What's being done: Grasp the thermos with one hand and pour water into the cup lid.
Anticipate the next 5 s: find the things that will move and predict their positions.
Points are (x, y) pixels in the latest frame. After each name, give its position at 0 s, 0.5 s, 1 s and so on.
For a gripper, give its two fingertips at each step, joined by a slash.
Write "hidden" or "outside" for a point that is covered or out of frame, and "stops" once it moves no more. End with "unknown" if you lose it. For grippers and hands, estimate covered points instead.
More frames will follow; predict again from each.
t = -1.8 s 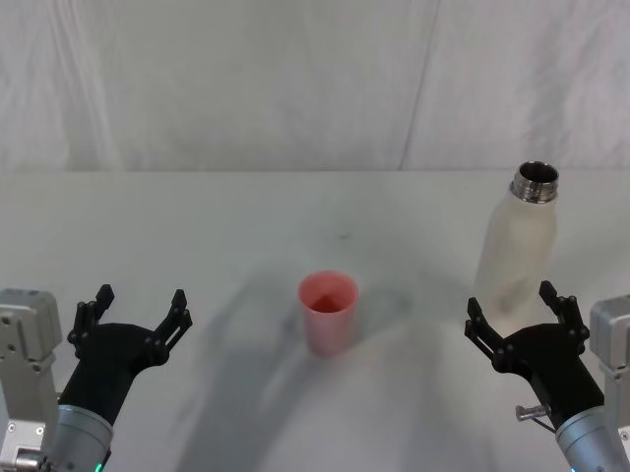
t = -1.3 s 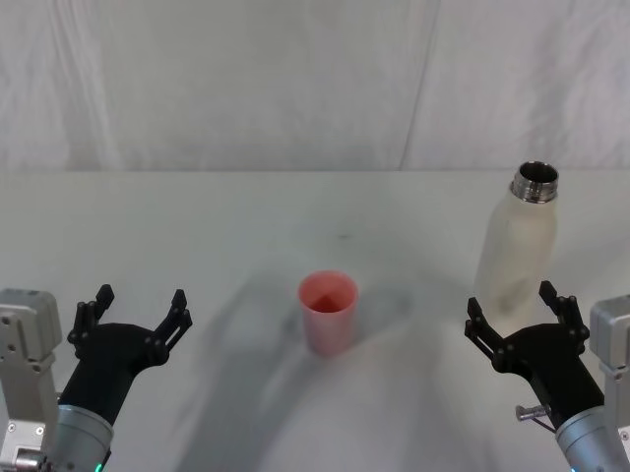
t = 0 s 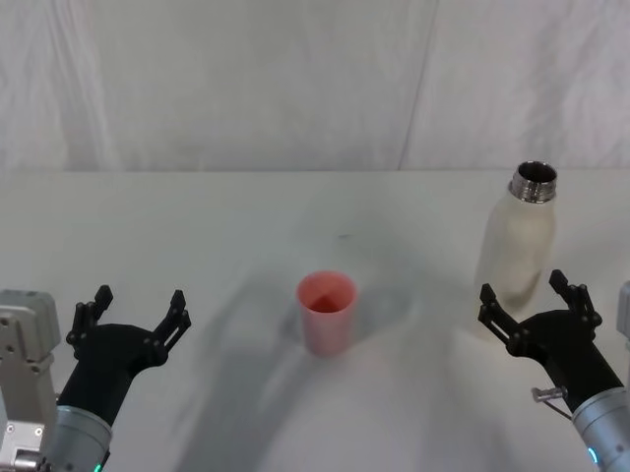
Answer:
white thermos: (513, 254) (513, 254) (513, 254) (513, 254) (513, 253) (515, 253) (517, 249) (518, 216) (508, 201) (494, 195) (477, 197)
robot's right gripper: (486, 287)/(551, 276) (493, 278)/(557, 269) (490, 269)/(552, 261) (482, 261)/(542, 253) (479, 255)/(538, 246) (479, 255)/(538, 247) (481, 255)/(537, 247) (480, 227)/(539, 211) (480, 192)/(542, 169) (474, 197)/(535, 167) (441, 224)/(489, 177)

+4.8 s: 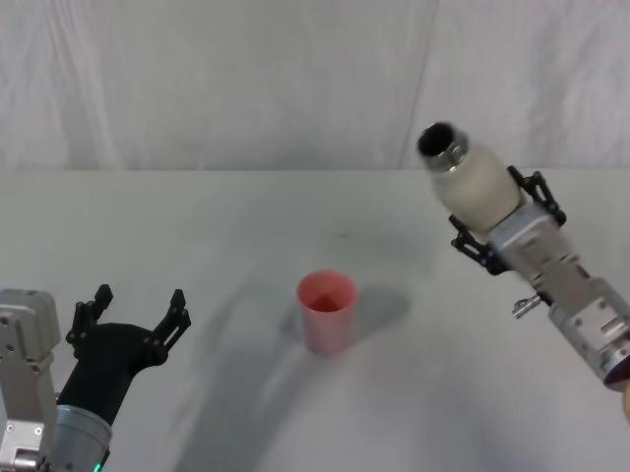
white thermos: (484, 192) (463, 206) (441, 220) (425, 232) (423, 235) (423, 236) (423, 233) (426, 229) (429, 226) stops
robot's right gripper: (454, 215)/(509, 173) (421, 237)/(457, 185) (414, 250)/(439, 198) (408, 252)/(428, 199) (407, 258)/(422, 207) (411, 258)/(423, 207) (411, 255)/(421, 205) (414, 250)/(423, 200) (417, 247)/(427, 197) stops

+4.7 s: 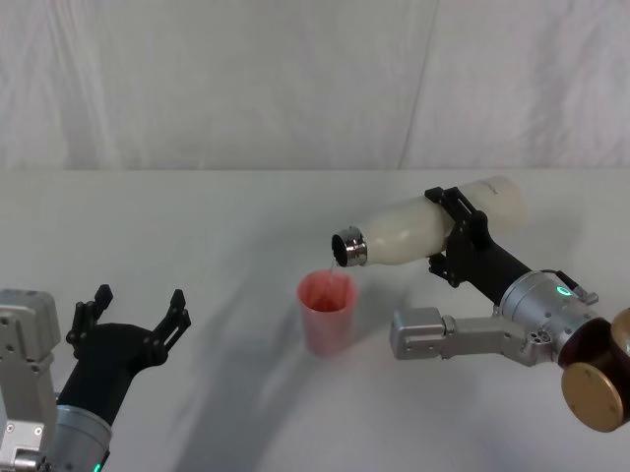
white thermos: (431, 223) (431, 222) (428, 224) (432, 219) (443, 196) (474, 179) (501, 180) (527, 197) (535, 213) (537, 234) (533, 240)
robot's right gripper: (419, 245)/(428, 194) (418, 244)/(427, 194) (414, 246)/(424, 196) (416, 241)/(433, 189) (419, 221)/(459, 171) (443, 197)/(499, 162) (462, 195)/(519, 170) (491, 207)/(549, 191) (499, 222)/(556, 208) (500, 238)/(556, 226) (498, 244)/(553, 233)

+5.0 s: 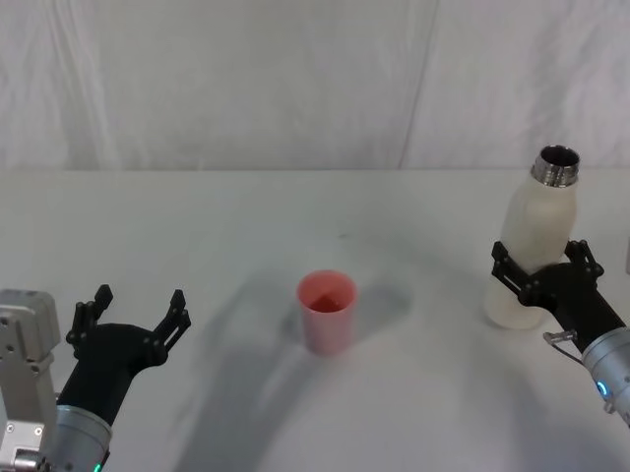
robot's right gripper: (498, 244)/(553, 233) (495, 248)/(549, 237) (494, 249)/(549, 238) (495, 250)/(549, 239) (493, 251)/(550, 239) (493, 249)/(550, 237) (494, 248)/(552, 236) (501, 250)/(560, 238) (508, 256)/(568, 245) (517, 269)/(577, 259) (500, 289)/(562, 275)

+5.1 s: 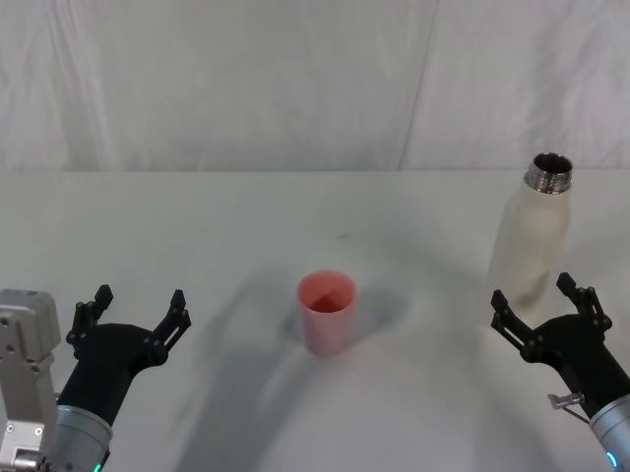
robot's right gripper: (496, 293)/(557, 279) (479, 304)/(540, 289) stops

